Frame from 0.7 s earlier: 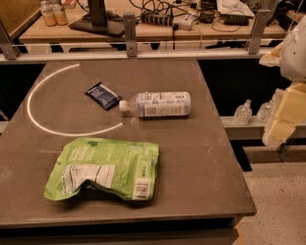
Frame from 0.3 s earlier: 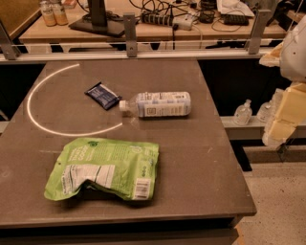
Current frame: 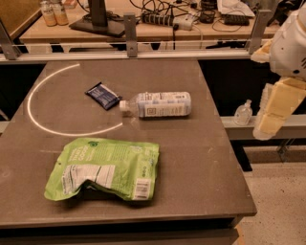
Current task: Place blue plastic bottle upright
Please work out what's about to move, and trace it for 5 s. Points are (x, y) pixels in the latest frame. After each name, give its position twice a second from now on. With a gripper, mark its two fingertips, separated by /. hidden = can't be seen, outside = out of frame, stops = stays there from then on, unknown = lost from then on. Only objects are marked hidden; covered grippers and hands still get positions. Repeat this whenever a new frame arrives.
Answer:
clear plastic bottle with blue label: (157, 104) (157, 104) (157, 104) (157, 104) (157, 104) (157, 105) (156, 101) (155, 91) (157, 76) (158, 66) (159, 68)
robot gripper with yellow fingers: (262, 136)/(260, 120) (233, 128)/(231, 111) (205, 127)/(204, 108) (178, 128)/(178, 107) (161, 125)/(162, 103) (152, 120)/(152, 99) (148, 113)/(148, 95) (147, 100)/(147, 86) (149, 83)/(148, 68) (151, 71)/(152, 54) (153, 72)/(155, 56)

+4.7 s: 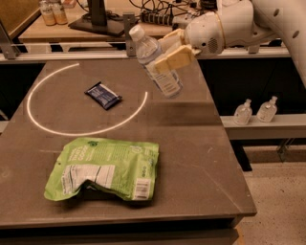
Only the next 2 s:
clear plastic bottle with blue label: (157, 64) (159, 70) (161, 76) (165, 80) (174, 80)
robot gripper with yellow fingers: (151, 68)/(153, 51) (154, 74)/(156, 58) (157, 80)/(159, 64) (164, 88)/(164, 67) (180, 101)/(174, 65)

